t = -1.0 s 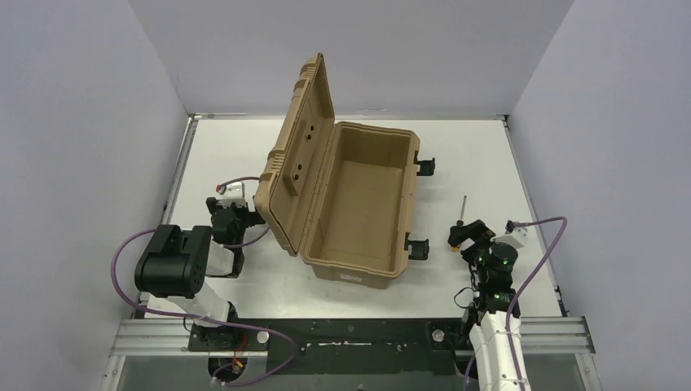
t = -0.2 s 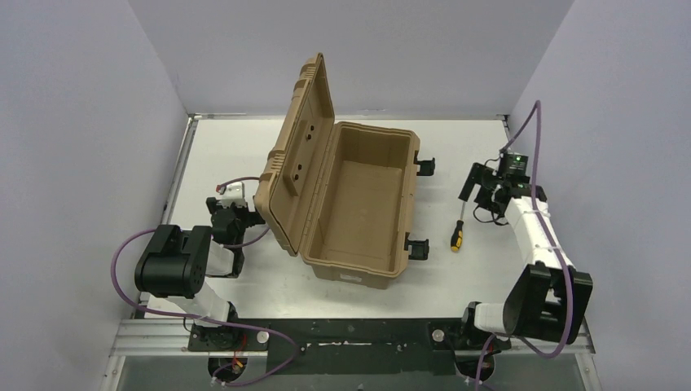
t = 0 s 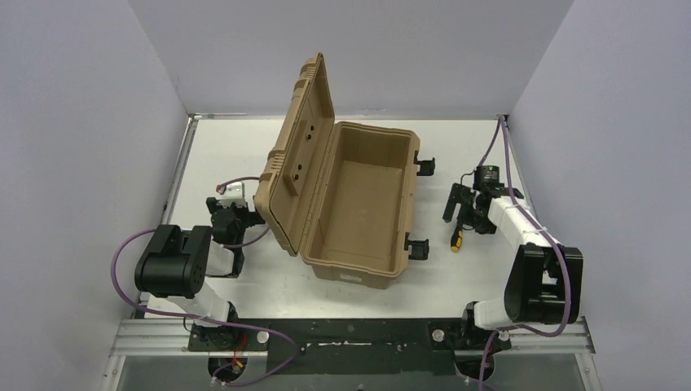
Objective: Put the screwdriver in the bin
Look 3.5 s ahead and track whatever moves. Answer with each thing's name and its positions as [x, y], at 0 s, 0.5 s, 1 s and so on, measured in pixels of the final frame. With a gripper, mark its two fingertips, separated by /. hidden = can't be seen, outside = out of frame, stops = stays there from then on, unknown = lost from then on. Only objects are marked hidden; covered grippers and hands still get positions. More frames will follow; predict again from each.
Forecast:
black and yellow screwdriver: [460, 225] [460, 225] [464, 205] [395, 182] [359, 204] [358, 214] stops
right gripper: [446, 220]/[468, 227] [452, 231]/[462, 233] [458, 212]/[466, 214] [391, 191]/[400, 192] [357, 215]/[366, 214] [355, 222]/[366, 221] [341, 191]/[366, 191] [426, 172]/[450, 173]

